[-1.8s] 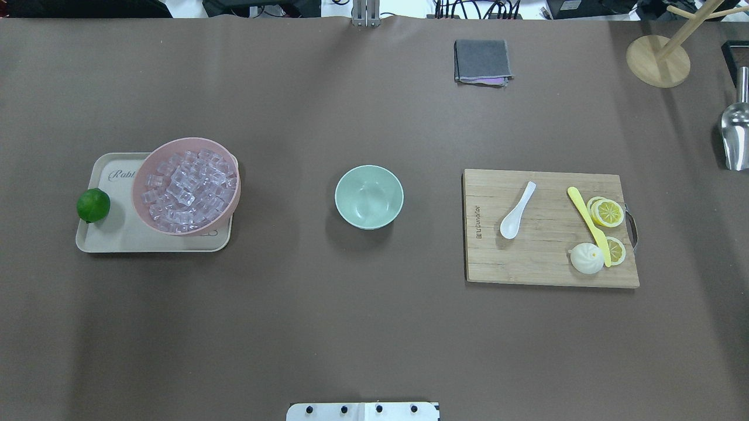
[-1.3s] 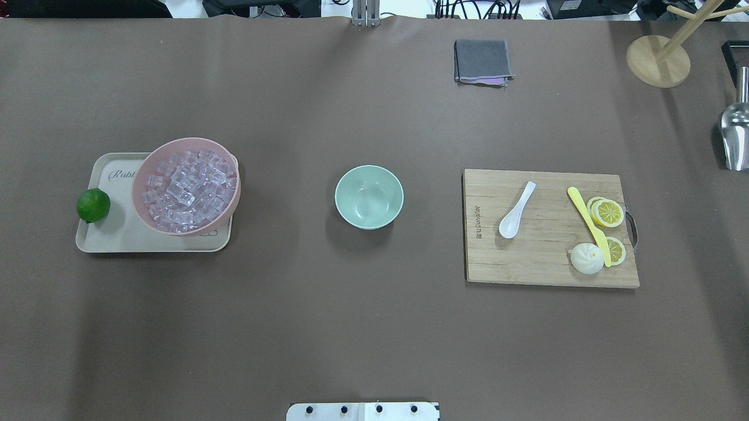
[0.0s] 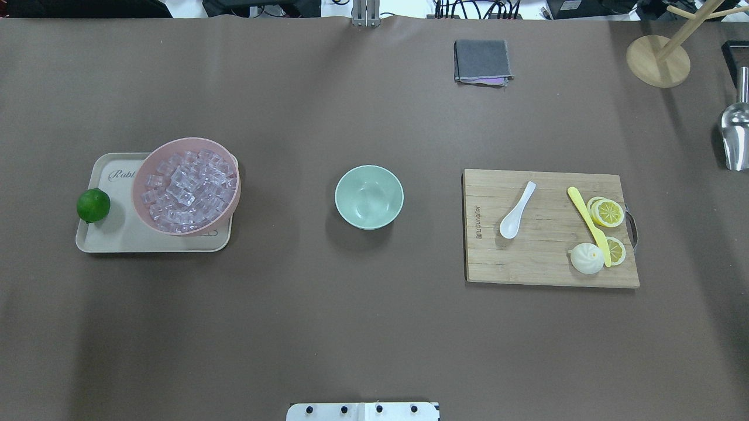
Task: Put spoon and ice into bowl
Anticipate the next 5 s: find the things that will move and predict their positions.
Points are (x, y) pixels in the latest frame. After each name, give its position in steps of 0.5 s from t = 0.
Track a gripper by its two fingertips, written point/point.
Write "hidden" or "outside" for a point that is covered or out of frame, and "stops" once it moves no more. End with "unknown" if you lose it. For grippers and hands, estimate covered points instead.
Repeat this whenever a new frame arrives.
white ceramic spoon: (516, 212) (516, 212) (516, 212) (516, 212) (516, 212) (516, 212) (516, 212) (515, 213) (515, 218) (469, 205) (423, 192)
robot's left gripper: outside outside outside (7, 171)/(39, 177) (42, 173)/(74, 183) (66, 172)/(100, 183) (93, 172)/(125, 185) (116, 170)/(149, 185) (131, 170)/(166, 185) (140, 180)/(175, 196) (146, 193)/(182, 211)
robot's right gripper: outside (747, 175)/outside (655, 165)/(696, 167) (588, 174)/(628, 180) (546, 186)/(584, 196) (519, 196)/(554, 208) (508, 197)/(537, 208) (512, 201)/(532, 208) (517, 203)/(524, 206) (495, 191)/(501, 194) (440, 173)/(446, 177)

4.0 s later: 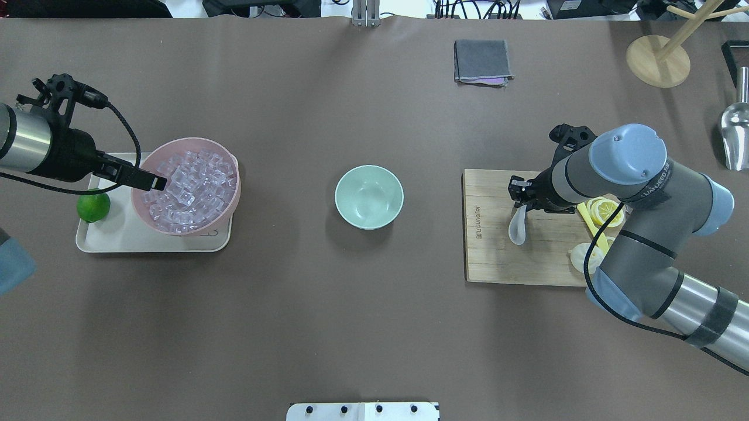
white ceramic spoon: (518, 219) (473, 206) (427, 193) (394, 185) (382, 187) (373, 192) stops
robot's left gripper: (130, 169)/(164, 185) (140, 179)/(175, 195) (146, 192)/(182, 210) (148, 200)/(184, 217) (149, 208)/(184, 226) (151, 210)/(185, 227) (155, 211)/(186, 227) (155, 215)/(181, 228) (155, 218)/(179, 229) (158, 222)/(170, 228) (158, 223)/(169, 228)
robot's right gripper: (518, 203)/(525, 206) (498, 193)/(505, 196) (445, 174)/(451, 178) (394, 167)/(400, 172) (385, 166)/(391, 171) (382, 155)/(396, 167) (386, 139)/(421, 167) (406, 144)/(443, 172) (410, 145)/(448, 173) stops

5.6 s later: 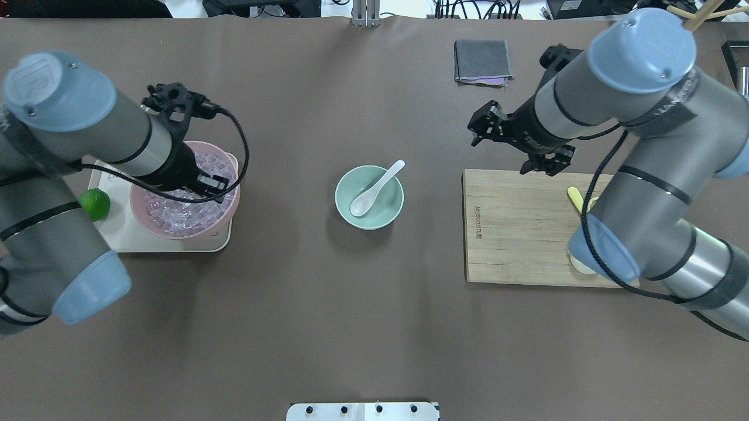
clear ice cube: (218, 198) (313, 186) (360, 210) (361, 215) stops
robot's left gripper: (207, 196)/(220, 200) (307, 181)/(320, 183) (362, 175)/(378, 175) (301, 176)/(347, 181) (149, 151)/(199, 168) outside/(13, 156) outside outside outside outside outside
robot's right gripper: (474, 142)/(518, 168) (575, 137)/(623, 155) (630, 138)/(681, 150) (640, 134)/(691, 144) (668, 144)/(718, 148) (716, 149)/outside outside outside outside outside outside

